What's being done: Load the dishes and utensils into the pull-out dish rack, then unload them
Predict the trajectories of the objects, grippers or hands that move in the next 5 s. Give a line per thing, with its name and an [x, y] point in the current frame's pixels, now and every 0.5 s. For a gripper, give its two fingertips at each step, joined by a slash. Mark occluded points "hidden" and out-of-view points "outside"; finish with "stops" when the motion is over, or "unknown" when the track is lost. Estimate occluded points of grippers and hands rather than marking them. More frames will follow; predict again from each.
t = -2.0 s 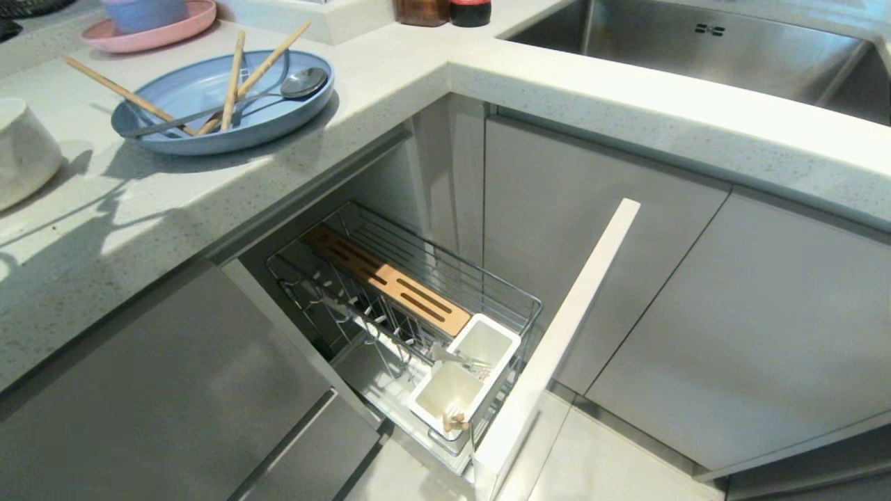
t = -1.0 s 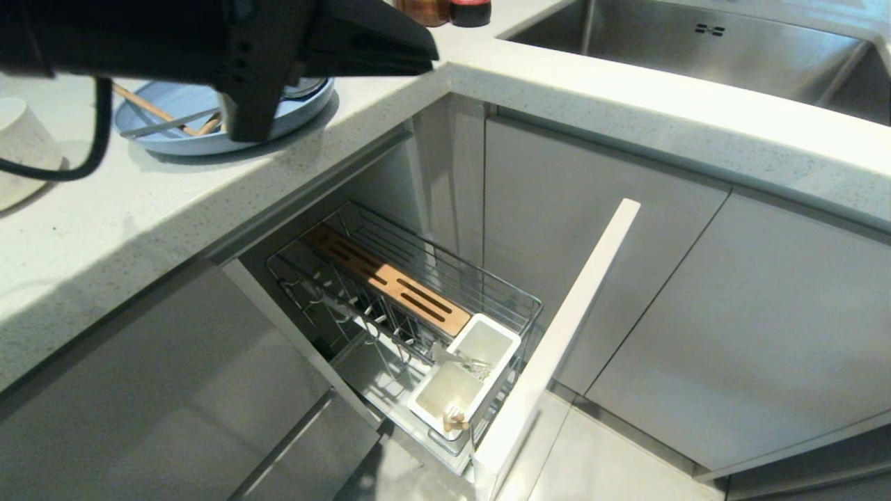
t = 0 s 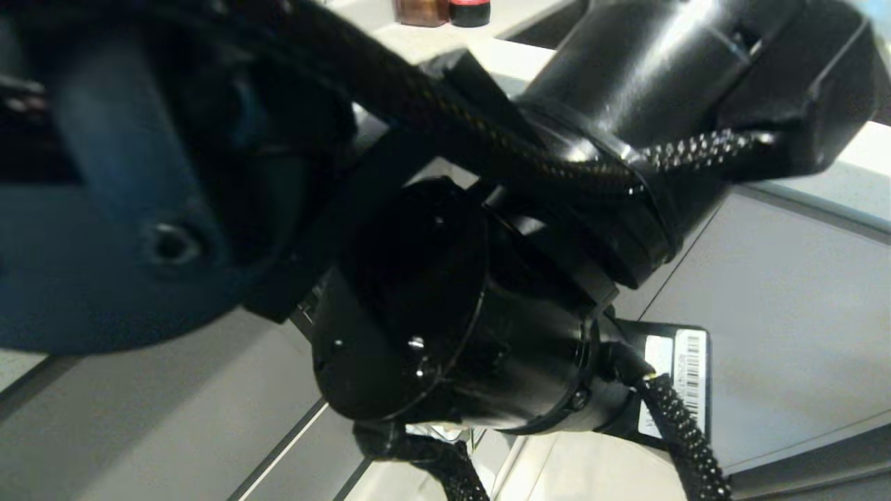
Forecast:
pull-out dish rack drawer: [448, 340] [448, 340] [435, 333] [417, 322] [392, 305] [367, 286] [354, 273] stops
robot's left gripper: [630, 385]/[632, 386] [600, 379]/[602, 380] [568, 360]/[570, 360] [526, 325]/[528, 325] [468, 284]/[470, 284] [388, 245]/[390, 245] [353, 235]/[354, 235] [370, 241]/[372, 241] [406, 233]/[407, 233] [301, 119]/[303, 119] outside

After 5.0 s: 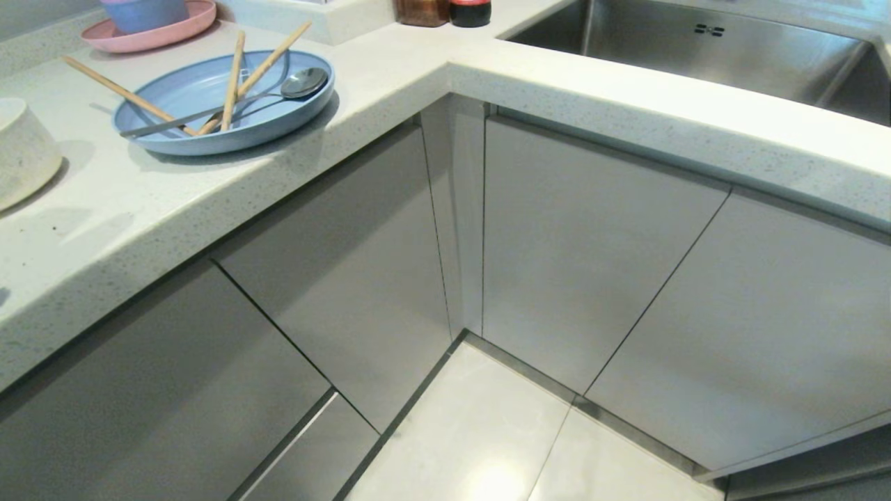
pull-out dish rack drawer: [354, 273] [354, 273] [354, 273] [354, 273] [354, 273] [355, 275] [363, 288] [375, 310] [387, 332] [396, 353] [402, 370]

